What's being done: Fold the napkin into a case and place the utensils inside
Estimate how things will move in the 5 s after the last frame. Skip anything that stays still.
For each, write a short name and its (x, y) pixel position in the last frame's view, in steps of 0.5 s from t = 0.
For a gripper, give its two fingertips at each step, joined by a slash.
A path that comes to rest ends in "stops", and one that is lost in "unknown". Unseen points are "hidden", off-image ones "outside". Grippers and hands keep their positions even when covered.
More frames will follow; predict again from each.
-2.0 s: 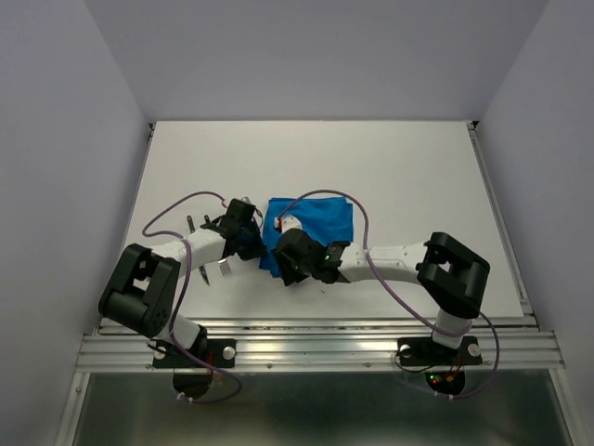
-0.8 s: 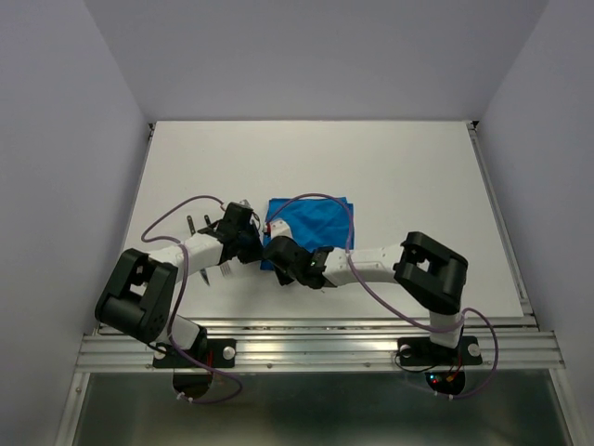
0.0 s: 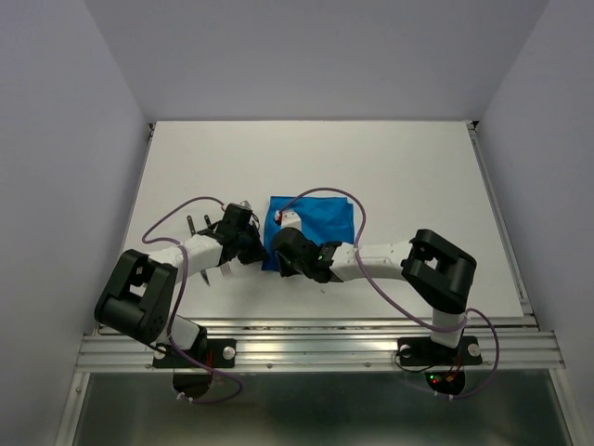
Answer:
robot's left gripper: (268, 256)/(268, 256) (268, 256)/(268, 256) (267, 256)/(267, 256) (262, 261)/(262, 261) (262, 260)/(262, 260) (256, 259)/(256, 259) (258, 247)/(258, 247) (265, 253)/(265, 253) (266, 242)/(266, 242) (267, 242)/(267, 242) (274, 230)/(274, 230)
robot's right gripper: (279, 262)/(279, 262) (275, 262)/(275, 262) (269, 263)/(269, 263) (269, 258)/(269, 258) (263, 252)/(263, 252) (261, 255)/(270, 252) (316, 248)/(316, 248) (332, 276)/(332, 276) (339, 257)/(361, 262) (349, 269)/(349, 269) (350, 257)/(367, 259)

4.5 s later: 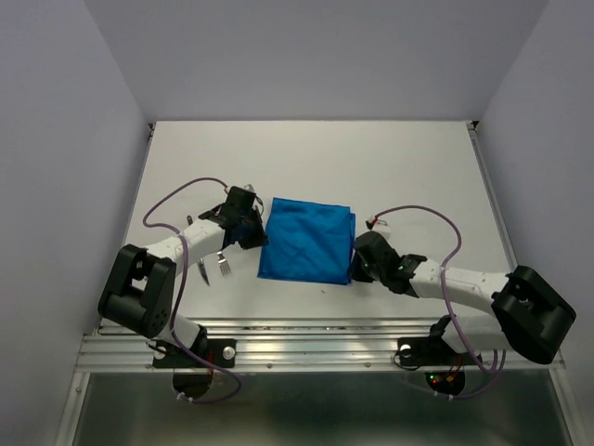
blue cloth napkin: (308, 242) (310, 240) (312, 238) (314, 237) (318, 245) (322, 253) (322, 253) (322, 253) (323, 253) (326, 254) (328, 256)
robot's left gripper: (267, 242)/(267, 242) (274, 229)/(274, 229) (283, 208)/(283, 208) (284, 205)/(284, 205) (285, 206)/(285, 206) (282, 227)/(282, 227) (256, 210)/(256, 210) (220, 210)/(225, 207) (223, 218)/(228, 215) (224, 226)/(238, 218) (244, 231)/(265, 217)
robot's right gripper: (349, 269)/(349, 269) (350, 257)/(367, 259) (338, 214)/(338, 214) (342, 208)/(342, 208) (342, 203)/(342, 203) (346, 217)/(346, 217) (310, 212)/(322, 210) (266, 229)/(286, 221) (273, 229)/(279, 226) (278, 231)/(278, 231) (278, 239)/(278, 239)

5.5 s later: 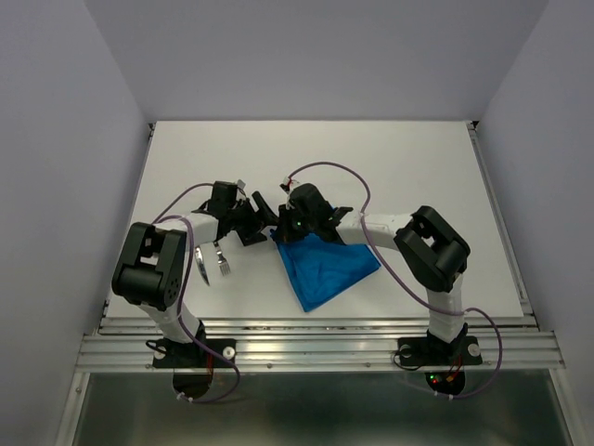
blue cloth napkin: (326, 257) (326, 257) (326, 259) (325, 259) (325, 259) (325, 259) (324, 259) (320, 256) (314, 254) (308, 252) (303, 250)
robot's left gripper: (267, 236)/(283, 223) (274, 235)/(284, 226) (281, 233)/(281, 233) (279, 239)/(279, 239) (277, 238)/(277, 238) (277, 238)/(277, 238) (276, 238)/(276, 238) (270, 239)/(270, 239) (265, 235)/(265, 235) (258, 232)/(258, 232) (251, 232)/(251, 232)
robot's right gripper: (272, 239)/(272, 239) (272, 239)/(272, 239) (267, 242)/(281, 239) (274, 251)/(293, 243) (289, 291)/(306, 279) (296, 300)/(307, 293) (302, 297)/(302, 297) (303, 297)/(303, 297) (299, 296)/(299, 296) (293, 289)/(293, 289) (290, 287)/(290, 287)

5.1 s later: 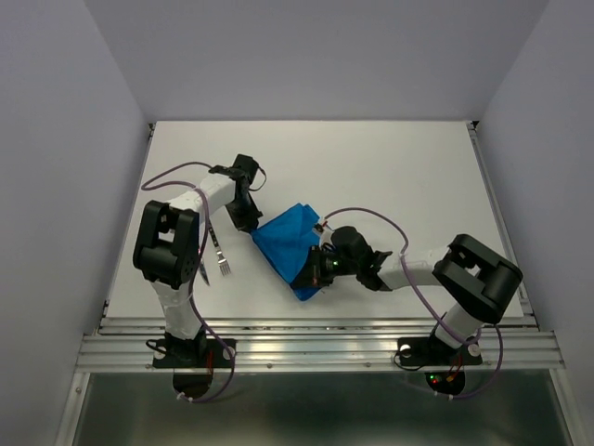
robot's right gripper: (290, 287)/(290, 287) (292, 287)/(292, 287) (299, 282)/(310, 283) (280, 261)/(298, 255) (261, 263)/(281, 250) (256, 255)/(273, 241) (255, 248)/(266, 240) (254, 243)/(262, 238) (257, 242)/(257, 242) stops

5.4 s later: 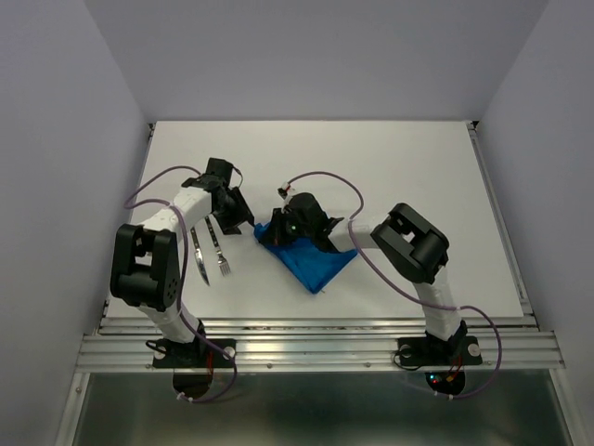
robot's left gripper: (241, 232)/(253, 225) (246, 233)/(253, 229) (253, 234)/(253, 234) (257, 234)/(257, 234) (260, 235)/(260, 235) stops
robot's right gripper: (258, 242)/(258, 242) (257, 246)/(257, 246) (257, 246)/(257, 246) (258, 246)/(258, 246) (253, 239)/(262, 244) (265, 243)/(277, 246) (291, 244)/(307, 243) (285, 279)/(289, 276) (301, 275)/(304, 273) (312, 266)/(316, 264) (316, 259)/(321, 258)

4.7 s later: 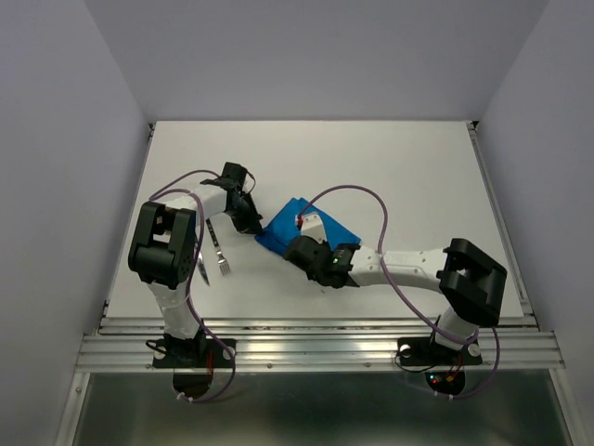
robot's left gripper: (263, 233)/(263, 233) (263, 233)/(263, 233) (265, 233)/(265, 233) (265, 233)/(265, 233) (265, 233)/(265, 233) (265, 232)/(265, 232) (261, 232)/(269, 229) (258, 222)/(267, 219) (259, 224)/(269, 222) (256, 227)/(272, 224) (262, 221)/(276, 218)
robot's right gripper: (313, 263)/(317, 262) (321, 256)/(326, 255) (313, 249)/(318, 247) (299, 269)/(304, 267) (311, 260)/(316, 258) (318, 257)/(323, 256) (321, 262)/(326, 261) (316, 263)/(320, 262) (308, 265)/(313, 265) (305, 265)/(310, 266) (301, 266)/(306, 266)

